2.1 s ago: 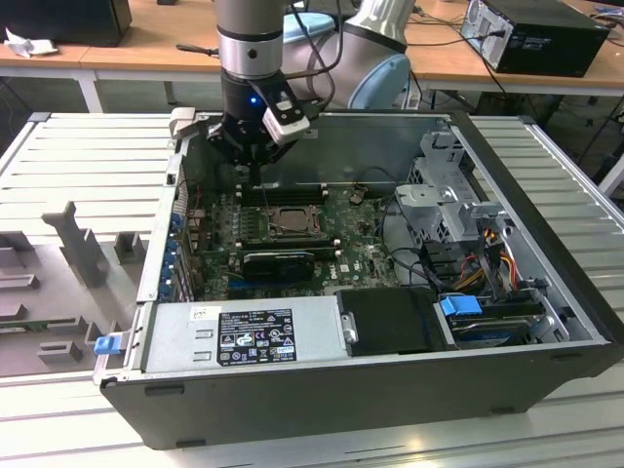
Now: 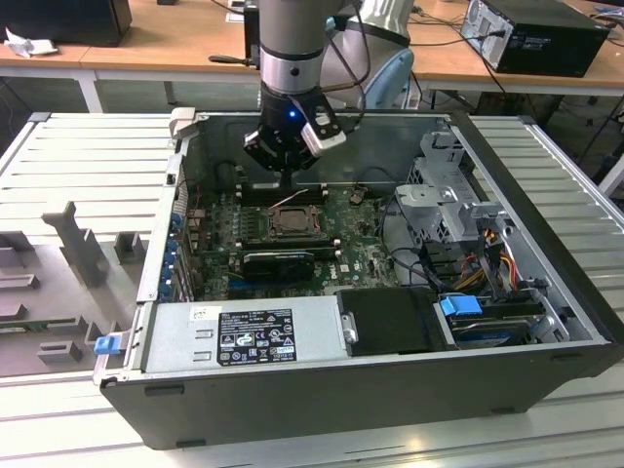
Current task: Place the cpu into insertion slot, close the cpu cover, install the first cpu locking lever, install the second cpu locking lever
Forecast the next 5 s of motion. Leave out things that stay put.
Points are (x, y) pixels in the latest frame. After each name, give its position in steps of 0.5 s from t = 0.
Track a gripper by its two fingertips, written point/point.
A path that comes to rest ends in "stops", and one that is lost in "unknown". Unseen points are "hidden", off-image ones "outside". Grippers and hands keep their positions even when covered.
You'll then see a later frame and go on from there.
gripper: (286, 188)/(286, 188) (290, 193)/(289, 193) (294, 195)/(293, 195) (299, 197)/(298, 197) (301, 199)/(301, 199) stops

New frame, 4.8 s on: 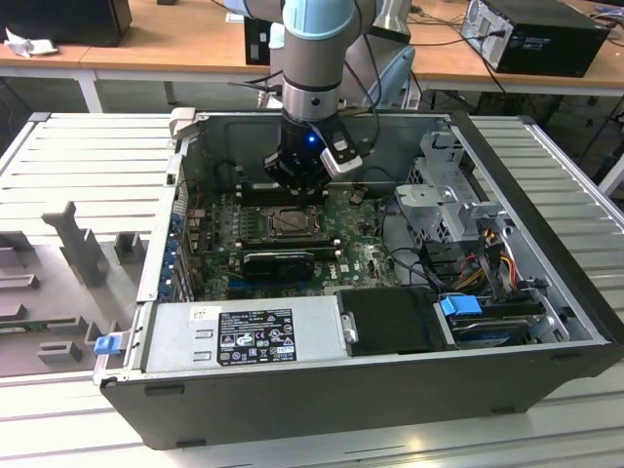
gripper: (302, 205)/(301, 205) (302, 199)/(302, 199) (302, 197)/(302, 197) (303, 198)/(302, 198) (303, 200)/(302, 200) (303, 203)/(303, 203) (304, 201)/(303, 201) (304, 196)/(304, 196) (305, 202)/(305, 202) (306, 211)/(306, 211) (307, 221)/(307, 221)

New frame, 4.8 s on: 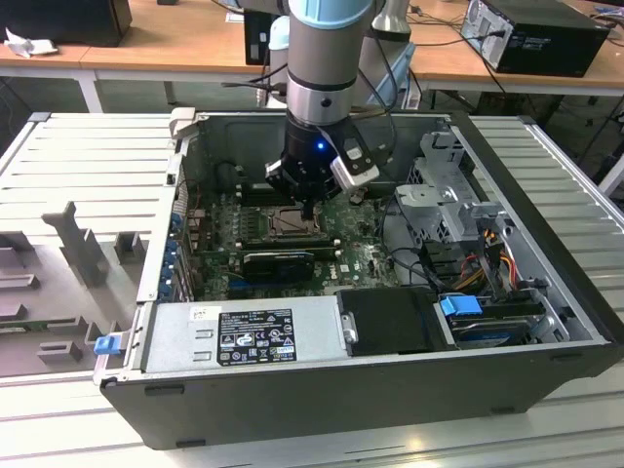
gripper: (307, 217)/(307, 217) (308, 226)/(308, 226) (307, 224)/(307, 224) (298, 226)/(298, 226) (291, 227)/(290, 227) (288, 231)/(288, 231) (280, 232)/(280, 232) (275, 233)/(274, 233) (271, 236)/(271, 236) stops

